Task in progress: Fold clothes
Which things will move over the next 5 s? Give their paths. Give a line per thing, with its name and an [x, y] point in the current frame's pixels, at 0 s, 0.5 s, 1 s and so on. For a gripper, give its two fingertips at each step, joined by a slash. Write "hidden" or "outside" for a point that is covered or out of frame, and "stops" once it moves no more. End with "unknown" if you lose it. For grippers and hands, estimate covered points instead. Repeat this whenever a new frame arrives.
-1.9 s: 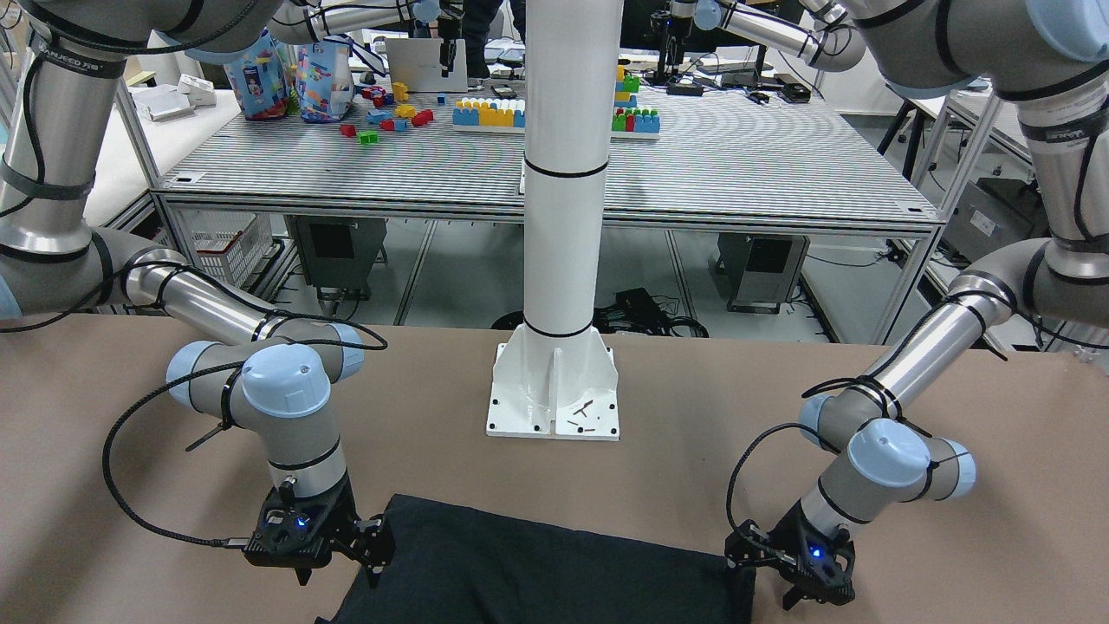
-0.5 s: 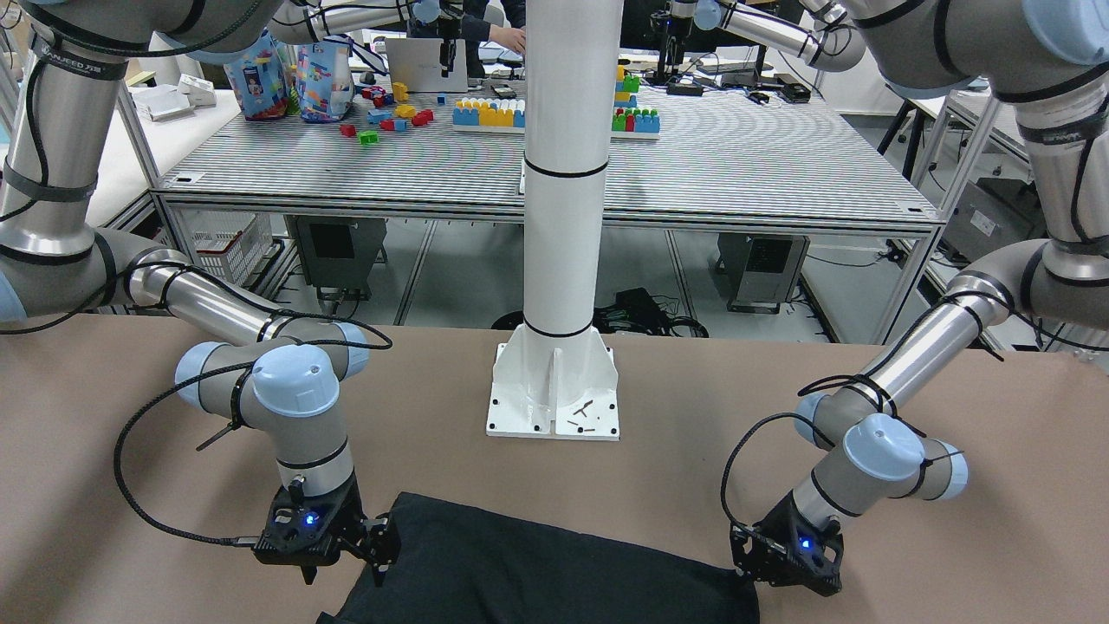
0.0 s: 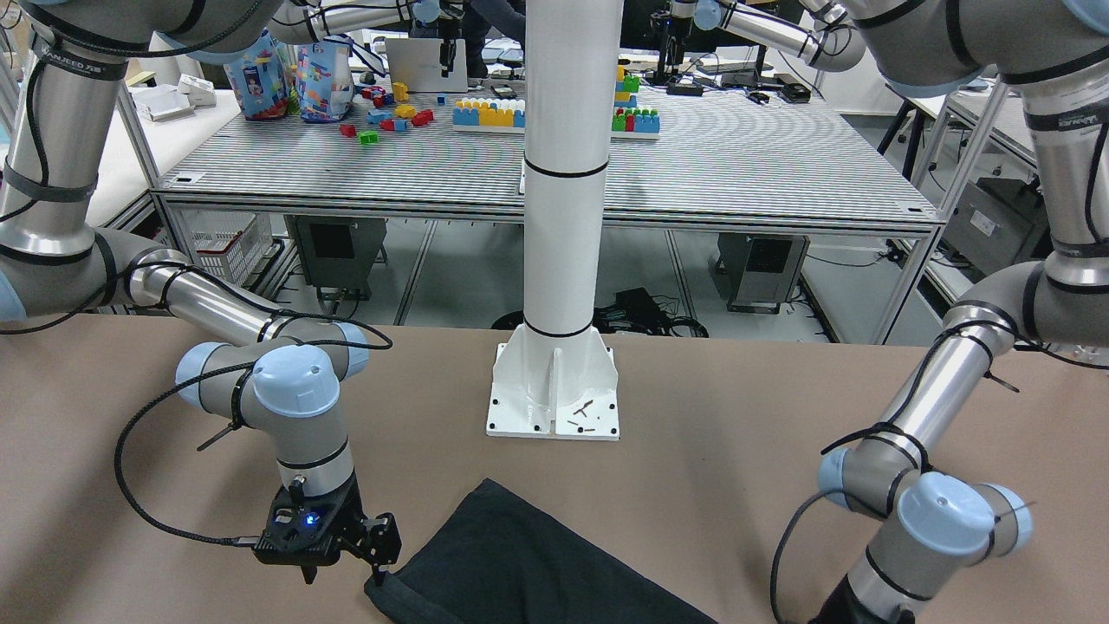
black garment: [516, 577] [545, 580] [567, 587] [575, 590] [575, 591] [575, 591] [575, 591] [575, 591] [575, 590] [575, 588] [551, 579]
left gripper: [308, 582]/[378, 584] [308, 582]/[378, 584] [308, 582]/[378, 584] [316, 589]/[385, 592] [342, 600]/[404, 604] [385, 614]/[434, 616] [421, 622]/[454, 622] [432, 622]/[446, 622] [430, 622]/[439, 622] [427, 618]/[434, 619] [422, 576]/[429, 578]

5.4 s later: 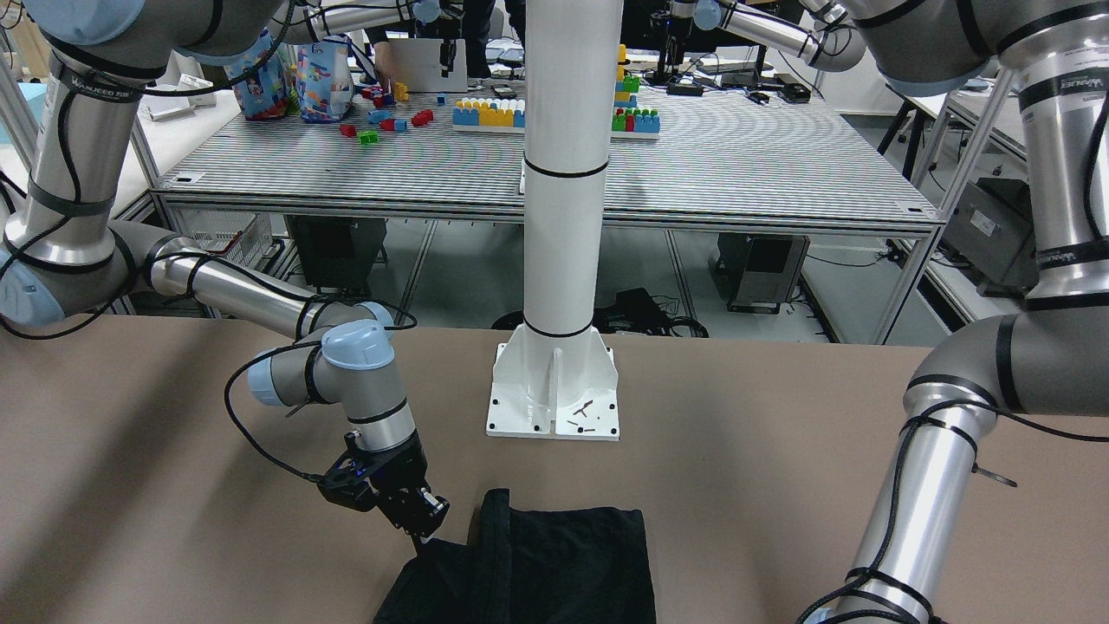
left gripper: [418, 541]/[425, 543] [409, 556]/[420, 558] [419, 586]/[464, 591] [429, 613]/[503, 621] [436, 618]/[508, 622] [443, 622]/[513, 622] [413, 616]/[481, 621] [368, 605]/[435, 616] [359, 598]/[431, 608] [410, 577]/[482, 582] [458, 546]/[518, 540]

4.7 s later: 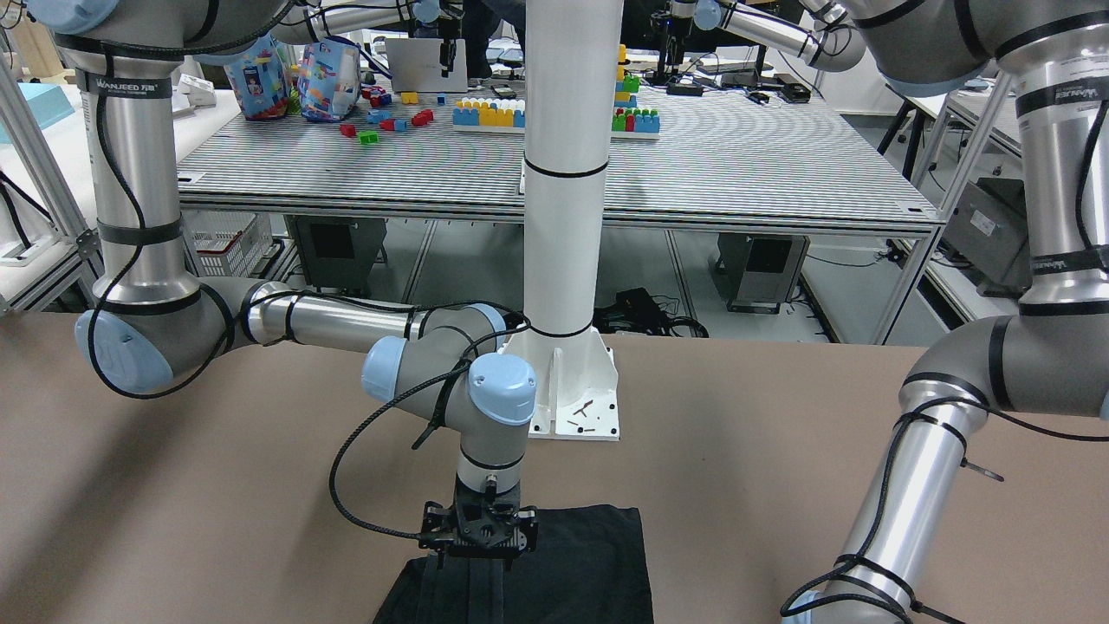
left gripper: [438, 567]/[508, 570] [467, 535]/[524, 525] [473, 529]/[514, 519] [474, 529]/[500, 522] [478, 527]/[493, 524] [478, 525]/[486, 523] [435, 508]/[444, 507] [418, 521]/[447, 520] [413, 546]/[466, 543] [395, 565]/[459, 561] [369, 583]/[436, 577]

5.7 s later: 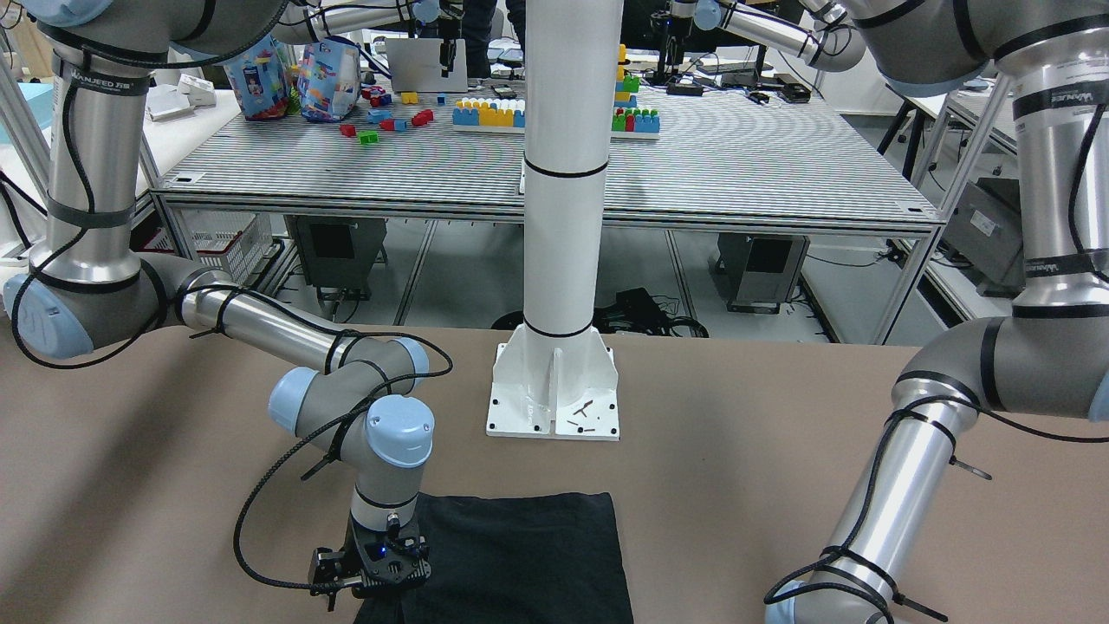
black garment: [504, 565] [504, 565] [504, 565] [502, 565] [495, 566] [486, 568] [477, 570] stops
left gripper: [331, 608]/[402, 601] [372, 617]/[445, 613] [409, 622]/[483, 622] outside outside outside outside outside outside [344, 622]/[394, 622] [350, 622]/[399, 622]
right gripper: outside outside outside outside outside outside outside outside outside [666, 607]/[724, 607] [618, 561]/[669, 564]

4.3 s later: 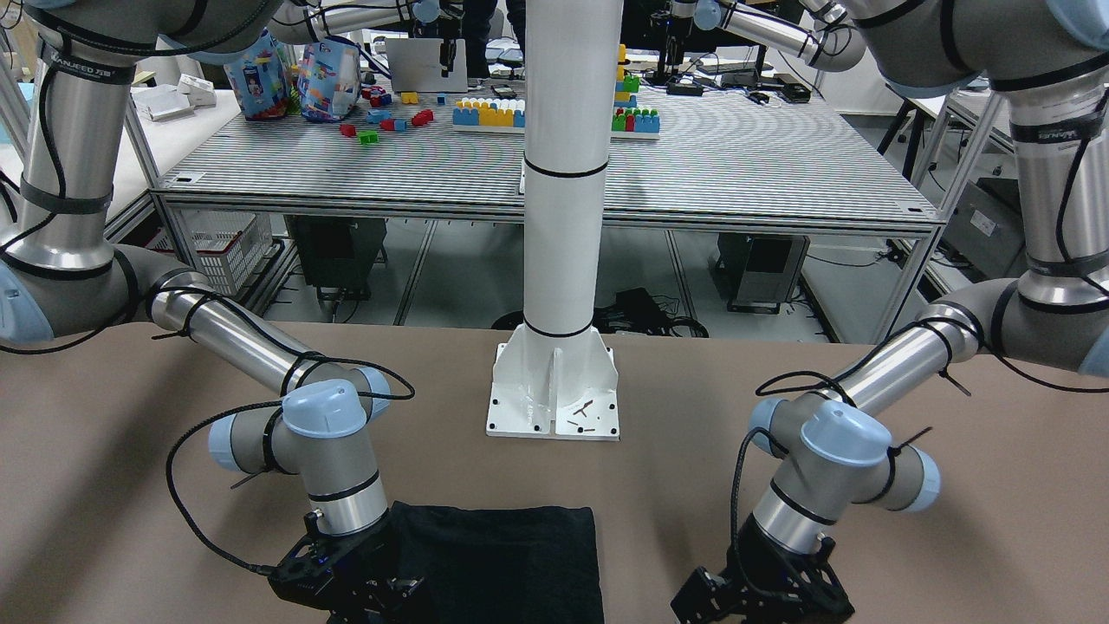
left gripper: [341, 622]/[392, 622] [348, 622]/[397, 622] [354, 622]/[402, 622] [359, 622]/[405, 622] [359, 622]/[405, 622] [359, 622]/[405, 622] [359, 622]/[405, 622] [359, 622]/[406, 622] [359, 621]/[408, 622] [359, 619]/[410, 622] [361, 604]/[411, 607]
right gripper: [684, 622]/[745, 622] [636, 579]/[690, 581] [588, 533]/[635, 537] [559, 505]/[600, 510] [561, 508]/[601, 513] [565, 511]/[596, 515] [569, 514]/[590, 518] [572, 517]/[585, 520] stops

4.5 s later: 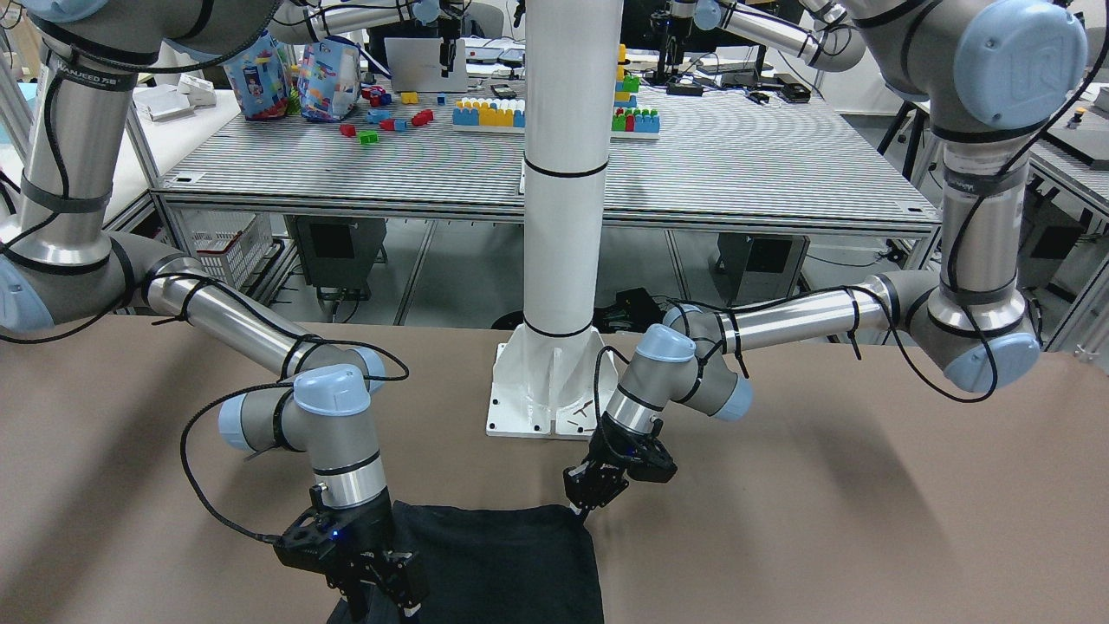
left gripper: [359, 619]/[411, 622] [361, 602]/[411, 606] [364, 585]/[411, 589] [367, 569]/[411, 572] [364, 566]/[404, 568] [369, 565]/[396, 567] [379, 565]/[388, 567] [379, 555]/[388, 556] [359, 558]/[388, 559] [340, 565]/[388, 565] [358, 577]/[390, 578]

